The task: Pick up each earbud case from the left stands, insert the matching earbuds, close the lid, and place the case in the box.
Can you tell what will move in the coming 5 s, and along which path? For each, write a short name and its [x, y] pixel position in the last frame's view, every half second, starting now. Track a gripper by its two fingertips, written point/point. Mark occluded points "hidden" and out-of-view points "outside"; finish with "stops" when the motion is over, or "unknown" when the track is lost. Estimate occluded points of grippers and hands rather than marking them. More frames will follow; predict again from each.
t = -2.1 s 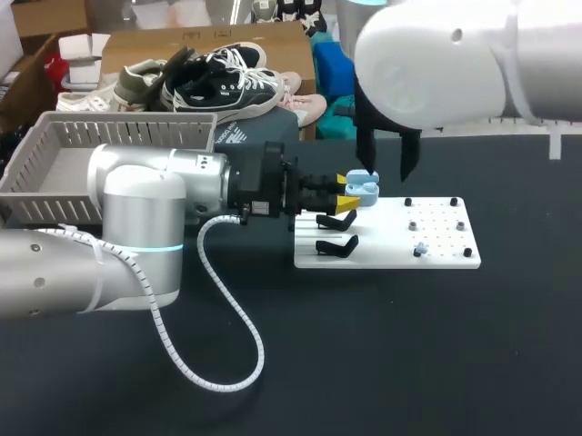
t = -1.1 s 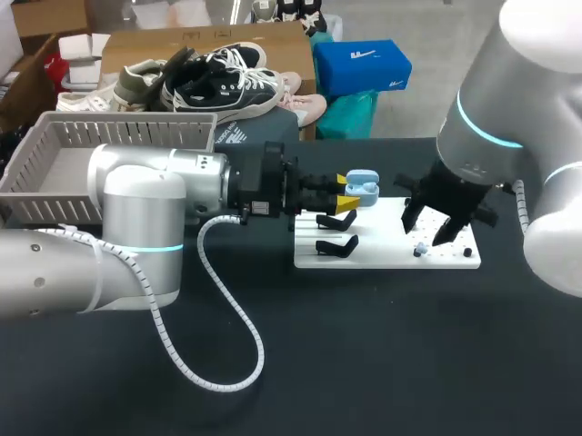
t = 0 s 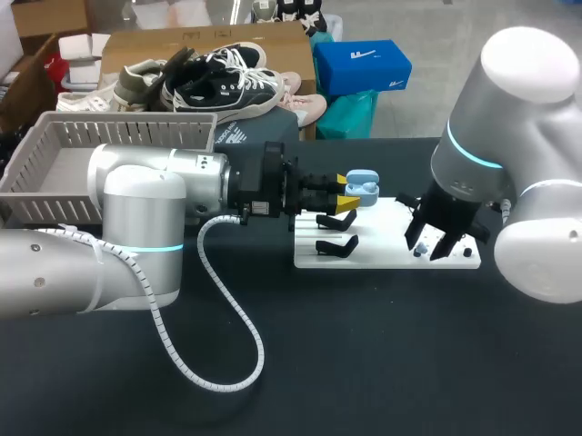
light blue earbud: [421, 248] [421, 248] [422, 247] [424, 234] [416, 198] [408, 162] [371, 172] [362, 174] [358, 179] stops
robot's right gripper: [416, 248]/[433, 256] [417, 248]/[430, 255] [419, 250]/[427, 254] [425, 240]/[433, 244] [443, 197]/[452, 201] [405, 164]/[416, 165] [362, 175]/[372, 175] [357, 176]/[367, 175] [351, 180]/[361, 180] stops

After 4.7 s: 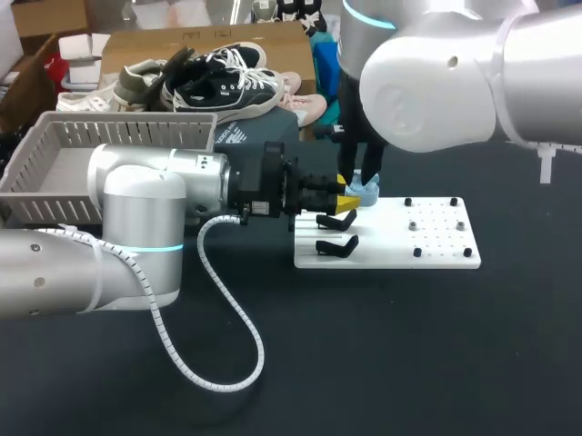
light blue earbud case: [362, 189] [362, 189] [362, 189] [362, 189] [362, 189] [362, 189] [362, 190] [362, 191] [349, 184] [290, 163] [225, 158]
robot's left gripper: [357, 189]/[357, 201] [357, 189]/[357, 201] [357, 189]/[357, 201] [357, 189]/[358, 201] [357, 189]/[358, 201] [357, 189]/[358, 201] [357, 189]/[358, 201] [357, 189]/[357, 201] [350, 180]/[351, 192] [282, 160]/[285, 171] [206, 151]/[212, 160]
robot's right gripper: [352, 181]/[362, 181] [353, 182]/[362, 181] [353, 182]/[362, 182] [348, 182]/[369, 182] [350, 162]/[386, 164] [360, 161]/[418, 167] [367, 171]/[424, 177] [371, 175]/[429, 182] [373, 151]/[431, 161] [394, 158]/[451, 172] [393, 158]/[451, 172]

